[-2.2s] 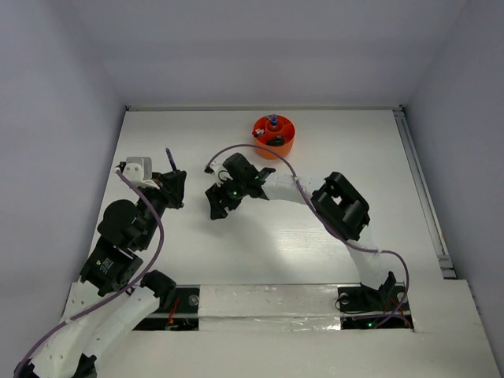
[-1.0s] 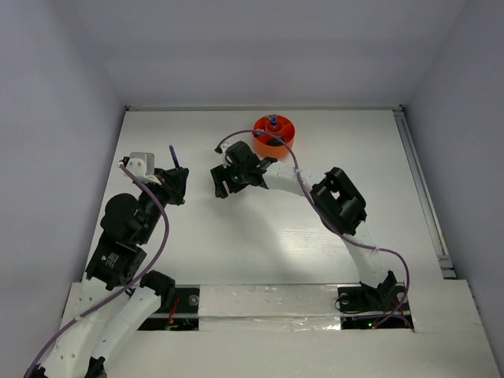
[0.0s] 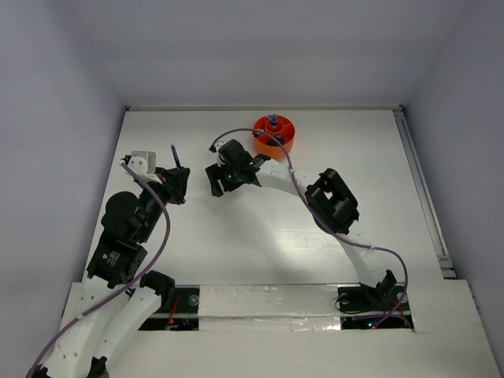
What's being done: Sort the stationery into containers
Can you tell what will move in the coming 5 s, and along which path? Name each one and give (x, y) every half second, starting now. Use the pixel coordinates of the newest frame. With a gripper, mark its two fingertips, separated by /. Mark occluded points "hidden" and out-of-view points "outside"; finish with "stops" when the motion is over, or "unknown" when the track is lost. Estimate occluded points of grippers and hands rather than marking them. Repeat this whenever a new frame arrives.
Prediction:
purple pen: (179, 173) (179, 173) (178, 173) (184, 174) (215, 191) (235, 202) (237, 197) stops
clear pen cap: hidden hidden hidden hidden hidden (243, 152) (235, 161) stops
robot's left gripper: (185, 167)/(188, 168) (186, 168)/(188, 168) (185, 168)/(187, 168) (192, 170)/(194, 170) (223, 193)/(224, 194) (243, 207)/(244, 208) (244, 202)/(245, 202) stops
robot's right gripper: (213, 195)/(227, 187) (211, 197)/(218, 193) (217, 193)/(220, 191) (230, 199)/(233, 198) (253, 161)/(256, 161) (241, 150)/(243, 149) (235, 159)/(236, 158) stops

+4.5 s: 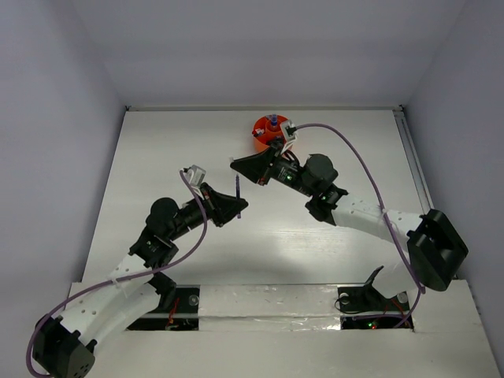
purple pen: (239, 195) (238, 195) (238, 195) (237, 195) (237, 195) (236, 193) (238, 192) (239, 191) (239, 187) (240, 188) (236, 167)
clear pen cap: (232, 164) (233, 162) (234, 161) (235, 160) (233, 162) (233, 162) (236, 163) (239, 163) (237, 161) (240, 161) (238, 137)
robot's left gripper: (245, 200)/(246, 201) (245, 200)/(246, 201) (244, 200)/(245, 200) (244, 200)/(245, 200) (244, 200)/(245, 200) (244, 199)/(245, 199) (244, 196)/(245, 196) (246, 194)/(247, 195) (247, 191)/(248, 191) stops
robot's right gripper: (231, 162)/(232, 161) (231, 161)/(233, 159) (234, 157)/(235, 156) (234, 158)/(235, 156) (232, 160)/(233, 159) (232, 159)/(233, 158) (233, 162)/(234, 161) (236, 163)/(237, 162) (235, 162)/(236, 161) (238, 164)/(239, 163) (244, 186)/(244, 185)

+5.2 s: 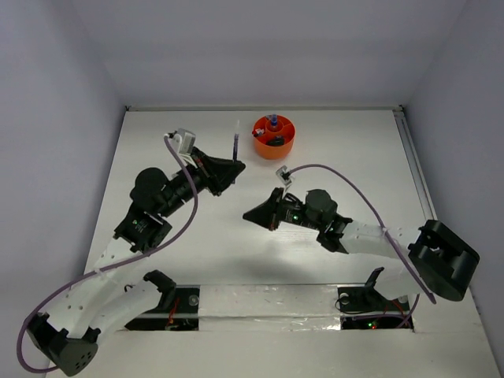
purple pen: (235, 158) (230, 171) (235, 191) (238, 194) (240, 195) (242, 195) (242, 195) (242, 194) (240, 195) (238, 196) (244, 205)
clear pen cap: (237, 128) (230, 142) (237, 164) (241, 168) (244, 169) (246, 169) (246, 168) (247, 167) (248, 170) (246, 172) (249, 180)
robot's left gripper: (242, 162)/(243, 163) (236, 176)/(237, 176) (242, 196)/(244, 197) (245, 198)/(246, 199) (248, 199)/(249, 200) (248, 199)/(249, 200) (249, 197)/(250, 198) (248, 196)/(249, 197) (248, 198)/(249, 199) (242, 199)/(244, 200) (241, 200)/(243, 202)
robot's right gripper: (243, 213)/(243, 213) (249, 211)/(258, 201) (240, 167)/(253, 151) (235, 168)/(245, 159) (234, 165)/(239, 160) (235, 164)/(236, 162) (234, 164)/(235, 162) (235, 165)/(235, 163) (232, 168)/(233, 166) (235, 169)/(236, 168) (239, 173)/(239, 172)

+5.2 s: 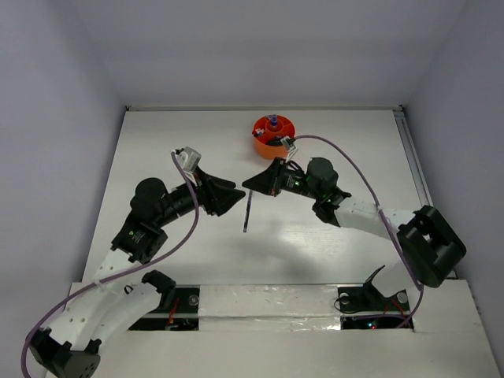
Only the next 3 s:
purple pen: (248, 210) (270, 154) (287, 129) (292, 127) (290, 130) (288, 135) (288, 136)
clear pen cap: (252, 186) (280, 135) (295, 114) (297, 112) (294, 117) (292, 123) (291, 126)
robot's left gripper: (236, 184)/(244, 191) (220, 184)/(240, 202) (207, 183)/(232, 195) (203, 181)/(228, 191) (201, 180)/(227, 190) stops
robot's right gripper: (243, 181)/(244, 181) (273, 129)/(274, 130) (295, 95)/(298, 95) (295, 100)/(298, 100) (291, 107)/(293, 107) (286, 111)/(298, 112) (305, 104)/(328, 109)

